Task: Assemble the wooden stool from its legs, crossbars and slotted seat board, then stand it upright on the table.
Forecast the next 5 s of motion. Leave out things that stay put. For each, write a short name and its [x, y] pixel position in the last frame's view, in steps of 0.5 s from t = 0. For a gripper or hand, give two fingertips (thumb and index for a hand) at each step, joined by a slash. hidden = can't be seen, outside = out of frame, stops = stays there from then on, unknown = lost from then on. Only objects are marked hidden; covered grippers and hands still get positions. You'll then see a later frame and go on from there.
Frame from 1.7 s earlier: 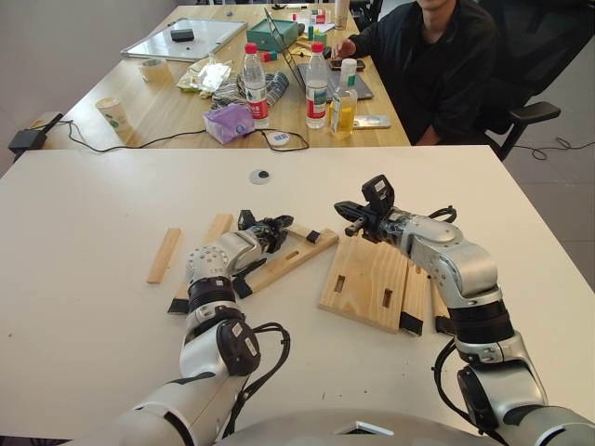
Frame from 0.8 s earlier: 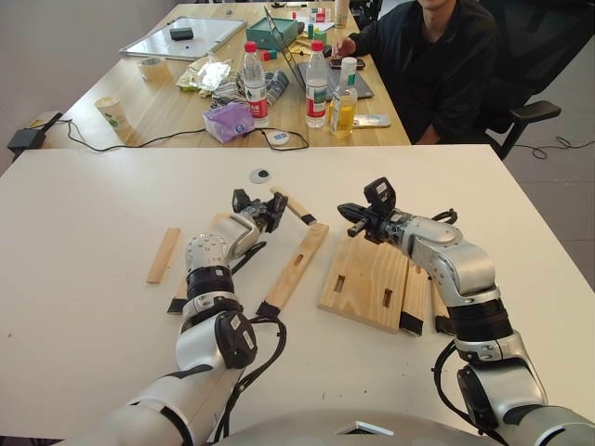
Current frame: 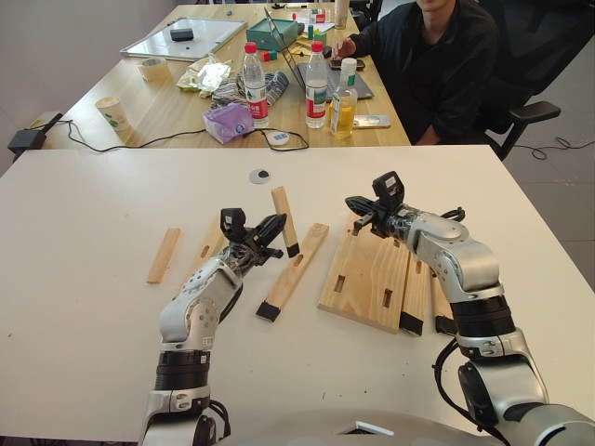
short wooden crossbar with black taped end: [285, 222] [289, 226] [293, 234] [294, 252] [278, 251] [273, 242] [268, 226] [255, 229] [240, 231] [223, 227] [216, 228]
slotted wooden leg with black taped end: [294, 271] [292, 271] [292, 274] [289, 287] [273, 283] [266, 273] [258, 260] [250, 264] [238, 265] [223, 263] [216, 260]
slotted wooden leg with black taped end: [201, 264] [201, 264] [201, 264] [201, 266] [201, 265] [202, 265] [201, 265] [199, 266] [194, 265] [185, 263] [178, 261]
left gripper: [281, 215]/[286, 216] [284, 219]/[291, 222] [289, 227]/[296, 230] [289, 246]/[297, 250] [273, 246]/[281, 249] [268, 237]/[276, 240] [264, 222]/[272, 224] [251, 227]/[259, 230] [235, 229]/[245, 232] [217, 227]/[229, 231] [205, 225]/[232, 236]
right gripper: [345, 201]/[348, 198] [345, 203]/[348, 200] [346, 200]/[349, 197] [349, 176]/[351, 173] [341, 162]/[344, 159] [329, 166]/[331, 163] [323, 164]/[326, 161] [324, 159]/[327, 156] stops
person's hand: [337, 54]/[332, 54] [337, 55]/[332, 55] [337, 58]/[332, 57] [336, 63]/[330, 62] [336, 64]/[331, 63] [338, 65]/[332, 64] [336, 62]/[331, 62] [334, 63]/[329, 63] [332, 64]/[326, 65] [332, 65]/[326, 67] [329, 59]/[322, 61]

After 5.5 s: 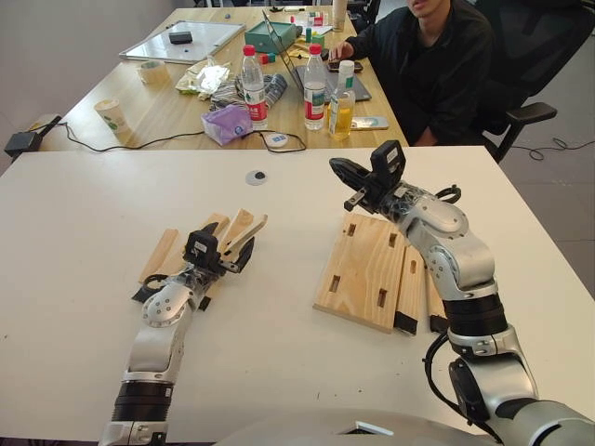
short wooden crossbar with black taped end: [243, 236] [229, 230] [214, 222] [214, 221] [214, 221] [219, 223] [250, 225] [280, 228] [305, 230] stops
slotted wooden leg with black taped end: [223, 259] [222, 259] [219, 258] [217, 258] [216, 258] [220, 258] [248, 257] [275, 256] [297, 256] stops
left gripper: [217, 222]/[254, 237] [214, 219]/[252, 233] [205, 210]/[247, 220] [203, 204]/[240, 212] [204, 201]/[229, 206] [215, 202]/[226, 206] [248, 206]/[258, 210] [281, 210]/[290, 214] [308, 213]/[315, 218] stops
right gripper: [329, 162]/[332, 159] [331, 162]/[334, 159] [332, 163]/[334, 160] [332, 164]/[335, 161] [333, 166]/[336, 164] [331, 164]/[333, 162] [319, 155]/[323, 152] [308, 145]/[312, 142] [300, 145]/[303, 142] [301, 183]/[304, 180] [313, 194]/[317, 190]

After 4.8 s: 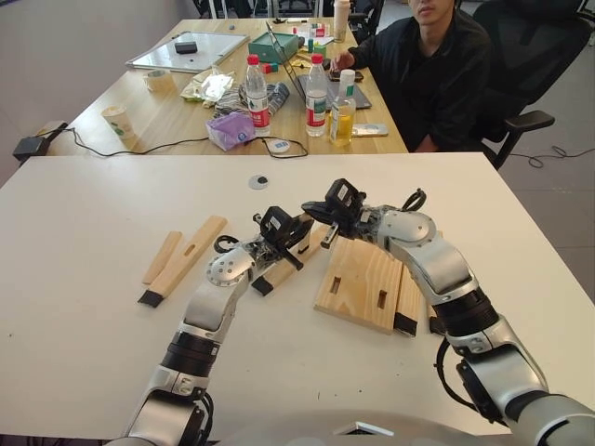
short wooden crossbar with black taped end: [305, 231] [305, 230] [299, 226] [296, 224] [296, 224] [288, 130] [306, 89] [319, 90] [322, 90] [323, 92] [365, 151]
slotted wooden leg with black taped end: [297, 256] [297, 256] [297, 254] [297, 253] [297, 253] [314, 167] [358, 124] [378, 124] [384, 124] [380, 126] [411, 167]
left gripper: [307, 215]/[314, 219] [306, 214]/[313, 218] [284, 230]/[300, 242] [266, 255]/[288, 271] [267, 262]/[284, 275] [288, 195]/[301, 203] [315, 178]/[324, 183] [324, 185]/[333, 190] [325, 188]/[335, 192] [322, 186]/[331, 190] [287, 207]/[290, 210]
right gripper: [301, 206]/[305, 203] [332, 175]/[335, 171] [351, 167]/[353, 164] [356, 169]/[359, 166] [359, 167]/[362, 164] [385, 151]/[392, 146] [371, 156]/[377, 151] [350, 148]/[355, 162] [343, 136]/[337, 146] [342, 135]/[337, 146] [374, 185]/[382, 181]
person's hand: [337, 68]/[332, 68] [338, 63]/[333, 63] [337, 56]/[331, 57] stops

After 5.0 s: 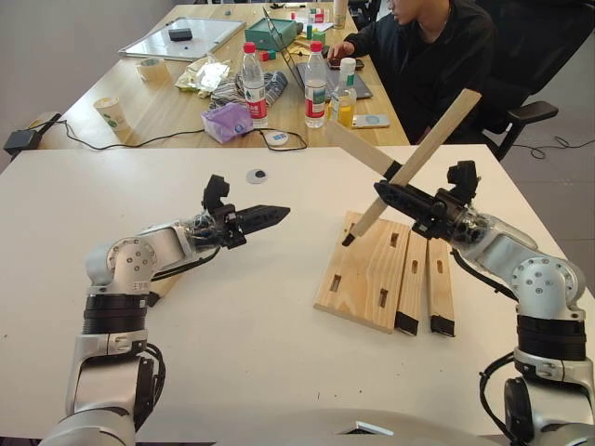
short wooden crossbar with black taped end: [365, 151] [368, 211] [373, 224] [377, 227] [377, 233] [378, 240] [367, 230] [359, 220] [356, 234] [359, 239] [358, 239]
slotted wooden leg with black taped end: [411, 167] [416, 224] [422, 237] [425, 241] [427, 249] [428, 256] [413, 245] [404, 234] [405, 244] [411, 249] [411, 248]
wooden seat board with four slots: [362, 271] [362, 271] [362, 271] [364, 270] [368, 267] [373, 264] [366, 252] [361, 241] [353, 250] stops
slotted wooden leg with black taped end: [412, 280] [412, 280] [412, 280] [413, 280] [415, 281] [417, 281] [418, 280] [421, 281] [418, 281] [428, 284] [431, 283]
slotted wooden leg with black taped end: [439, 280] [439, 280] [439, 280] [439, 280] [441, 282] [442, 283] [442, 282] [445, 284] [442, 283] [449, 285] [452, 285]
left gripper: [287, 207]/[290, 210] [280, 228]/[283, 230] [278, 233]/[281, 235] [278, 233]/[281, 236] [279, 233]/[282, 236] [280, 233]/[283, 236] [283, 231]/[286, 234] [287, 229]/[289, 232] [286, 225]/[289, 228] [281, 224]/[284, 226] [267, 226]/[270, 229]
right gripper: [374, 185]/[382, 181] [382, 243]/[395, 228] [387, 255]/[403, 238] [391, 258]/[408, 242] [391, 264]/[412, 250] [391, 271]/[417, 259] [379, 261]/[406, 250] [371, 251]/[397, 238] [371, 265]/[399, 249] [385, 292]/[398, 268] [420, 287]/[437, 261]

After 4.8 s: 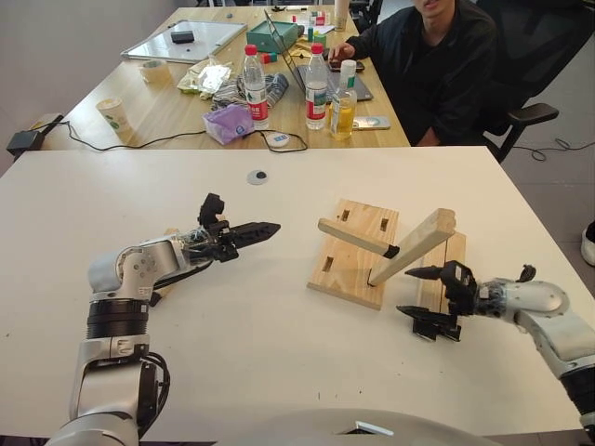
slotted wooden leg with black taped end: [431, 283] [431, 283] [443, 287] [439, 287] [435, 287] [430, 287] [421, 285] [409, 286] [404, 286] stops
slotted wooden leg with black taped end: [452, 285] [452, 285] [468, 286] [469, 286] [471, 285] [465, 289] [448, 295] [438, 296] [459, 270] [457, 86] [412, 56]
left gripper: [278, 224]/[281, 227] [251, 229]/[254, 231] [254, 229]/[257, 231] [256, 228]/[259, 231] [257, 228]/[261, 231] [258, 228]/[262, 231] [256, 230]/[260, 232] [255, 230]/[258, 233] [248, 209]/[252, 212] [311, 53]/[316, 59] [374, 18]/[381, 24]
right gripper: [396, 308]/[404, 272] [456, 257]/[485, 245] [456, 280]/[491, 270] [455, 278]/[483, 271] [454, 277]/[474, 272] [447, 280]/[463, 277] [433, 287]/[448, 285] [421, 289]/[438, 284] [439, 262]/[455, 257] [434, 54]/[448, 50] [386, 45]/[409, 18]

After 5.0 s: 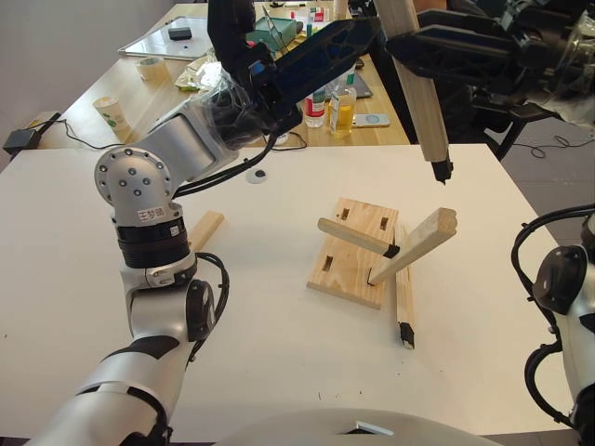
short wooden crossbar with black taped end: [358, 238] [358, 238] [358, 238] [357, 238] [358, 238] [359, 238] [358, 241] [357, 245] [366, 250] [382, 257] [388, 259]
slotted wooden leg with black taped end: [412, 248] [412, 248] [412, 248] [412, 248] [412, 248] [413, 248] [413, 251] [413, 256] [424, 260] [442, 266] [449, 268]
wooden seat board with four slots: [354, 253] [354, 253] [354, 253] [354, 253] [354, 253] [354, 253] [355, 255] [355, 257] [361, 261] [370, 265] [374, 267]
slotted wooden leg with black taped end: [403, 286] [403, 286] [403, 286] [403, 286] [403, 286] [404, 286] [406, 287] [409, 287] [413, 288] [417, 289] [418, 290]
slotted wooden leg with black taped end: [412, 56] [392, 82] [383, 93] [334, 85] [254, 138] [254, 194] [265, 219] [272, 241] [281, 245] [291, 239] [297, 234]
left gripper: [374, 18]/[381, 24] [380, 5]/[391, 8] [382, 0]/[395, 0] [335, 4]/[346, 7] [260, 102]/[268, 105] [252, 166]/[260, 169] [267, 194]/[272, 206] [283, 219]/[286, 241] [295, 226]/[297, 249] [302, 219]/[307, 240] [309, 215]/[314, 236]
right gripper: [386, 45]/[409, 18] [367, 74]/[388, 45] [358, 83]/[379, 55] [380, 58]/[392, 40] [407, 40]/[415, 32] [406, 46]/[415, 39] [410, 58]/[421, 49] [417, 70]/[430, 59] [415, 82]/[430, 70] [409, 94]/[424, 83] [406, 99]/[421, 87]

